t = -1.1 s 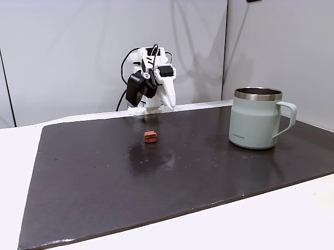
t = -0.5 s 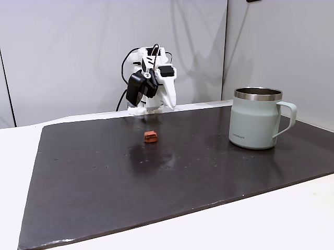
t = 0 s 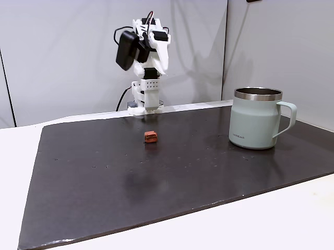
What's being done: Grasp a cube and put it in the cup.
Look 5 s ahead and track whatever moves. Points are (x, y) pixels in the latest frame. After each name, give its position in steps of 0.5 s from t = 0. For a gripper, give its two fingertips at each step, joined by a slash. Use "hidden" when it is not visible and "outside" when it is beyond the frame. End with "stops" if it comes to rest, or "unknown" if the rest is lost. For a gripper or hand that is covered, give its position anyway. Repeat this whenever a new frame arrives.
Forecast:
small red-orange cube: (151, 137) (151, 137) (151, 137) (151, 137) (151, 137) (151, 137) (151, 137) (151, 136) (151, 121) (156, 99) (175, 69)
white robot gripper: (165, 70)/(163, 73) (160, 79)/(158, 81) (158, 93)/(156, 92) (152, 105)/(152, 104) (150, 116)/(150, 113) (148, 136)/(148, 129) (148, 143)/(149, 135) (148, 140)/(149, 135) (148, 124)/(149, 120) (153, 102)/(153, 99) (173, 69)/(172, 69)

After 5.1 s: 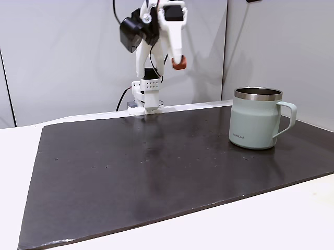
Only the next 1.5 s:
small red-orange cube: (179, 63) (230, 62) (243, 78) (249, 81)
white robot gripper: (177, 63)/(176, 63) (232, 60)/(223, 64) (246, 77)/(237, 79) (254, 80)/(243, 82)

